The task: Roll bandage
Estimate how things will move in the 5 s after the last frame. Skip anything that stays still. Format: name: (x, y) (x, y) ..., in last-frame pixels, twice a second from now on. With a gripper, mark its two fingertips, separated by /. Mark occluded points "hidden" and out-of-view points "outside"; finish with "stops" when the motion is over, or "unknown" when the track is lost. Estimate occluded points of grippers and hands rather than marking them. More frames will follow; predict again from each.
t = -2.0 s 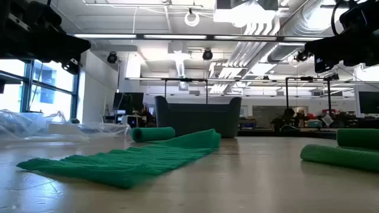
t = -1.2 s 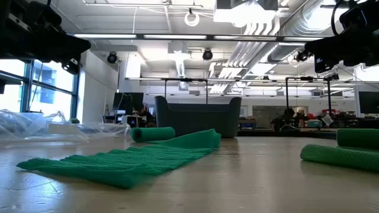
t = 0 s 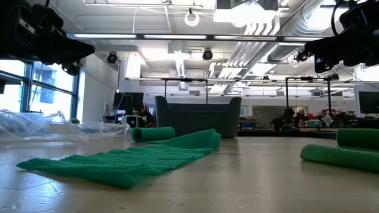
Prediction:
green bandage with loose strip: (133, 156) (133, 156) (133, 156) (133, 156) (133, 156) (133, 156) (134, 156) (134, 156) (135, 156) (135, 156) (142, 137)
robot's left gripper: (95, 51)/(95, 51) (101, 16)/(101, 16) (129, 45)/(129, 45) (129, 102)/(127, 102) (146, 110)/(139, 121) (144, 122)/(135, 134) (145, 122)/(140, 131) (148, 119)/(143, 128) (150, 124)/(144, 132) (154, 130)/(149, 137) (161, 106)/(161, 106)

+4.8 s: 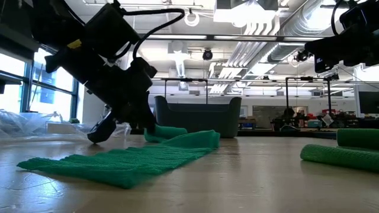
green bandage with loose strip: (136, 156) (150, 107) (165, 58) (165, 44) (194, 62) (203, 76) (181, 85) (169, 89) stops
robot's left gripper: (156, 127)/(156, 128) (172, 35)/(172, 35) outside outside outside outside outside outside outside outside outside
robot's right gripper: (306, 47)/(305, 47) (306, 47)/(305, 47) (306, 47)/(305, 47) (306, 47)/(305, 47) (304, 47)/(303, 48) outside outside outside outside outside outside

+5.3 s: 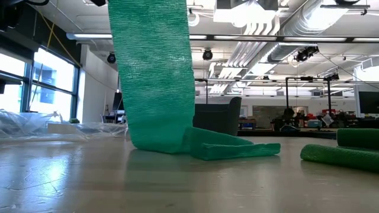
green bandage with loose strip: (166, 89) (169, 89) (170, 89) (168, 89) (169, 89) (171, 89) (174, 89) (178, 90) (177, 89) (168, 89) (174, 89)

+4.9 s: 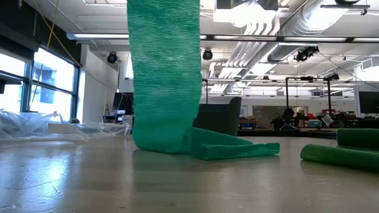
green bandage with loose strip: (174, 89) (173, 89) (175, 89) (189, 90) (174, 94) (164, 101) (177, 101) (199, 77) (183, 50) (174, 38) (176, 35)
robot's left gripper: outside outside outside outside outside (143, 23)/(143, 23) (138, 35)/(140, 36) (134, 47)/(140, 50) (140, 62)/(141, 65) (144, 59)/(144, 60) (151, 44)/(149, 41)
robot's right gripper: outside outside outside (229, 42)/(221, 51) (249, 107)/(229, 107) (248, 160)/(238, 158) (253, 102)/(253, 102) (275, 6)/(275, 6) outside outside outside

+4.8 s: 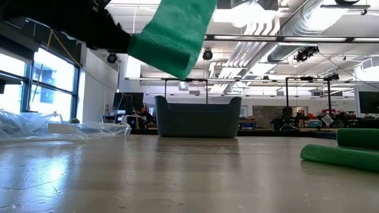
green bandage with loose strip: (175, 37) (178, 33) (179, 25) (175, 22) (173, 30) (171, 40) (165, 56) (159, 73) (158, 81) stops
robot's left gripper: (149, 50)/(147, 48) (151, 43)/(148, 39) (154, 20)/(150, 11) outside outside outside outside outside outside outside outside
robot's right gripper: outside outside (205, 7)/(205, 7) (180, 41)/(180, 41) (167, 84)/(167, 84) (180, 60)/(181, 60) outside outside outside outside outside

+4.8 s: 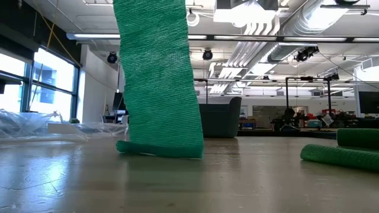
green bandage with loose strip: (159, 82) (160, 81) (162, 80) (167, 78) (179, 71) (178, 58) (172, 58) (155, 60) (152, 66) (126, 70) (146, 66)

